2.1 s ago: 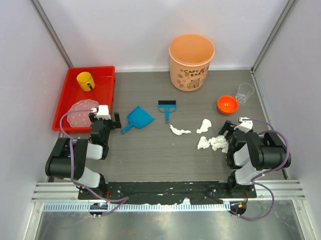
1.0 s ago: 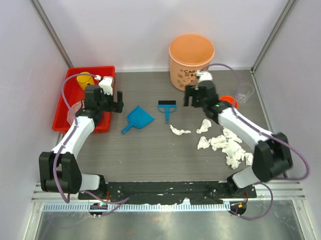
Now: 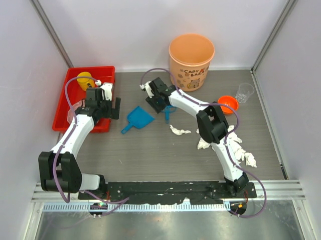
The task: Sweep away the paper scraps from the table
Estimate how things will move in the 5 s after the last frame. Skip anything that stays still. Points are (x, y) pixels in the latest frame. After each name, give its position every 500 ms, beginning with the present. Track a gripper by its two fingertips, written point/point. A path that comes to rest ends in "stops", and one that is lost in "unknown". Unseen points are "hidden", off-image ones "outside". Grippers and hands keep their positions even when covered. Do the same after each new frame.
blue hand brush: (167, 109) (167, 109) (165, 108) (156, 108) (148, 122) (143, 125) (143, 127) (144, 130) (145, 134) stops
robot's left gripper: (102, 111)/(118, 114) (102, 111)/(118, 114) (103, 111)/(119, 114) (120, 104)/(131, 116) (133, 106)/(134, 125) (136, 120)/(135, 127) (136, 127)/(136, 128) (137, 132)/(137, 132) stops
robot's right gripper: (157, 111)/(161, 107) (157, 111)/(160, 108) (158, 111)/(158, 110) (149, 105)/(149, 105) (140, 119)/(140, 118) (136, 121)/(136, 121) (136, 122)/(140, 116) (157, 123)/(163, 109) (155, 130)/(158, 123) (153, 131)/(153, 126) (152, 131)/(153, 127)

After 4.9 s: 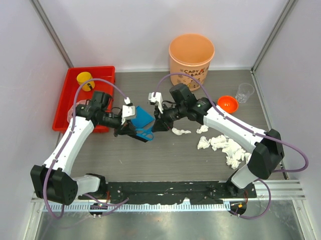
blue dustpan: (139, 119) (139, 119) (139, 119) (139, 119) (139, 119) (139, 119) (140, 122) (146, 133) (151, 135) (154, 131) (157, 132)
blue hand brush: (145, 134) (145, 134) (145, 134) (161, 121) (202, 109) (212, 110) (207, 114) (198, 122) (182, 126) (177, 119) (204, 114)
white paper scrap: (180, 131) (180, 131) (180, 131) (180, 131) (180, 131) (180, 131) (180, 131) (180, 131) (168, 132) (154, 132) (157, 131)
robot's left gripper: (137, 133)/(137, 133) (138, 133)/(138, 133) (138, 132)/(138, 133) (130, 114)/(137, 128) (120, 119)/(130, 130) (123, 125)/(130, 133) (128, 130)/(129, 130) (134, 141)/(134, 142) (139, 136)/(139, 137) (140, 134)/(141, 135) (143, 136)/(144, 136)
robot's right gripper: (152, 130)/(153, 128) (152, 128)/(153, 124) (154, 129)/(154, 127) (167, 117)/(168, 116) (205, 108)/(206, 107) (214, 110)/(215, 110) (212, 112)/(213, 111) (199, 122)/(200, 122) (180, 123)/(182, 123) (170, 120)/(171, 119) (219, 106)/(220, 106)

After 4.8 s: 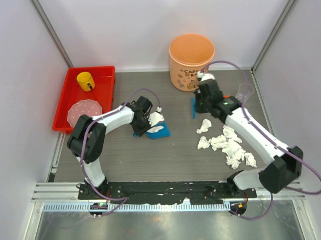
blue dustpan: (155, 130) (159, 133) (160, 134) (160, 134) (160, 134) (160, 134) (158, 128) (156, 120) (155, 113) (155, 106) (153, 105)
blue hand brush: (195, 107) (216, 121) (178, 123) (167, 114) (184, 112) (181, 120) (176, 120) (179, 102) (183, 79) (188, 56) (181, 62)
white paper scrap: (155, 130) (160, 133) (160, 133) (160, 136) (160, 136) (160, 137) (158, 131) (155, 123) (154, 117) (153, 111) (152, 110)
white paper scrap: (204, 126) (204, 126) (175, 134) (168, 129) (172, 129) (168, 129) (161, 122) (158, 112) (155, 104) (153, 96) (151, 95)
robot's left gripper: (141, 134)/(141, 135) (145, 137)/(146, 138) (145, 137)/(146, 138) (146, 137)/(147, 138) (146, 138)/(146, 139) (146, 138)/(146, 139) (146, 136)/(146, 137) (144, 124)/(144, 125) (142, 119)/(143, 120) (139, 116)/(140, 117) (137, 115)/(138, 116)
robot's right gripper: (197, 107)/(198, 107) (215, 118)/(216, 118) (179, 120)/(180, 120) (169, 115)/(170, 115) (185, 106)/(186, 106) (187, 125)/(188, 124) (174, 121)/(175, 121) (189, 105)/(190, 105) (201, 44)/(202, 43) (191, 55)/(192, 54) (185, 65)/(186, 64)

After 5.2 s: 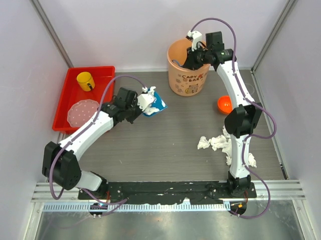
blue dustpan: (152, 104) (148, 100) (139, 90) (141, 74) (149, 60) (152, 64) (144, 51) (140, 118) (140, 153) (143, 155) (142, 156)
blue hand brush: (180, 65) (168, 80) (157, 92) (161, 87) (192, 61) (205, 55) (215, 80) (220, 116) (202, 139) (165, 151) (166, 140)
orange capybara bin: (189, 67) (180, 81) (168, 89) (160, 94) stops
white paper scrap: (151, 109) (148, 106) (140, 96) (141, 84) hidden hidden hidden hidden hidden hidden hidden
white paper scrap: (150, 94) (147, 89) (136, 77) (135, 62) hidden hidden hidden hidden hidden hidden hidden
white paper scrap: (203, 143) (203, 143) (203, 143) (203, 143) (203, 143) (203, 143) (203, 143) (203, 143) (186, 148) (154, 157) (154, 154)
white paper scrap: (216, 143) (216, 143) (216, 143) (216, 143) (216, 143) (216, 143) (216, 143) (216, 143) hidden hidden (162, 140)
white paper scrap: (222, 142) (222, 142) (222, 142) (222, 142) (222, 142) (222, 142) (222, 142) (222, 142) hidden hidden (198, 140)
robot's left gripper: (136, 115)/(137, 116) (132, 111)/(133, 112) (123, 103)/(124, 104) (125, 89)/(126, 91) (133, 73)/(134, 75) (136, 66)/(135, 67) (127, 59)/(128, 61) (121, 145)/(121, 146) (124, 157)/(124, 159) stops
robot's right gripper: (183, 67)/(184, 66) (173, 80)/(174, 79) (161, 92)/(161, 91) (166, 86)/(167, 85) (196, 67)/(197, 66) (208, 61)/(210, 61) (216, 83)/(218, 83) (219, 122)/(220, 122) (209, 135)/(211, 135) (168, 148)/(169, 147) (169, 139)/(170, 139)

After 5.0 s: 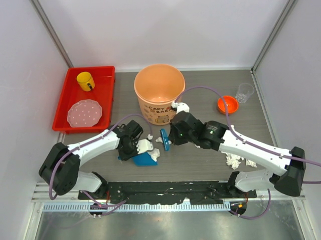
blue dustpan: (141, 157) (143, 155) (145, 151) (144, 146) (140, 137) (123, 117) (118, 77) (147, 62) (151, 66) (128, 78) (132, 131)
blue hand brush: (167, 139) (171, 138) (168, 139) (159, 139) (172, 122) (181, 123) (188, 124) (195, 123) (206, 114) (237, 124) (216, 131)
white paper scrap: (154, 154) (155, 152) (154, 149) (145, 149) (140, 142) (124, 122) (121, 83) (152, 75) hidden hidden hidden
white paper scrap: (162, 140) (163, 142) (161, 143) (148, 143) (142, 133) (123, 115) (113, 76) hidden hidden hidden hidden
white paper scrap: (198, 140) hidden hidden hidden (198, 140) (198, 140) (198, 140) (198, 140) (198, 140) (198, 140) (193, 146)
white paper scrap: (231, 133) (231, 133) (231, 133) (231, 133) hidden hidden (231, 133) (231, 133) hidden (231, 133) (213, 137)
robot's left gripper: (126, 158)/(127, 159) (129, 157)/(129, 158) (130, 154)/(130, 156) (129, 153)/(130, 154) (125, 147)/(126, 148) (107, 132)/(108, 133) (102, 87)/(103, 88) (127, 72)/(128, 74) (135, 67)/(135, 68) (112, 84)/(113, 86) (112, 158)/(113, 159)
robot's right gripper: (170, 138)/(171, 138) (190, 130)/(191, 130) (165, 142)/(166, 141) (160, 139)/(161, 138) (177, 125)/(178, 124) (183, 125)/(184, 124) (190, 126)/(192, 126) (196, 127)/(198, 127) (207, 120)/(208, 120) (239, 120)/(241, 120) (222, 126)/(223, 125)

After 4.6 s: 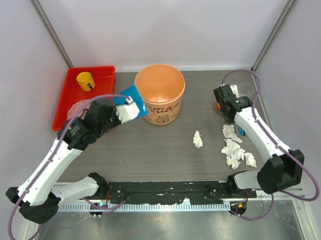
blue dustpan: (130, 104) (133, 141) (136, 156) (138, 153) (140, 151) (142, 150) (146, 149) (152, 145) (155, 143) (155, 143) (157, 145)
blue hand brush: (239, 125) (207, 133) (188, 129) (184, 145) (183, 167) (186, 158) (195, 133) (191, 125) (174, 130) (184, 125) (181, 133)
white paper scrap: (198, 140) (191, 148) (183, 157) (179, 161) (179, 161) (182, 151) (188, 138) (184, 141) (178, 143) (176, 142) (170, 145)
white paper scrap: (231, 133) (206, 139) (185, 142) (177, 143) (177, 143) (177, 138) (178, 131) (173, 132) (163, 137) (159, 141) (158, 144)
robot's left gripper: (111, 114)/(112, 116) (115, 159)/(116, 160) (120, 157)/(121, 159) (124, 155)/(124, 156) (125, 153)/(125, 155) (125, 153)/(126, 154) (130, 151)/(131, 153) (137, 147)/(137, 148) (140, 145)/(141, 146) (141, 144)/(141, 146) (141, 148)/(141, 149)
robot's right gripper: (237, 121)/(238, 121) (210, 129)/(211, 129) (179, 131)/(181, 130) (194, 139)/(196, 139) (182, 172)/(183, 171) (188, 150)/(189, 149) (199, 129)/(201, 128) (195, 121)/(196, 121) (173, 130)/(174, 130) (186, 121)/(187, 121) (189, 138)/(190, 138)

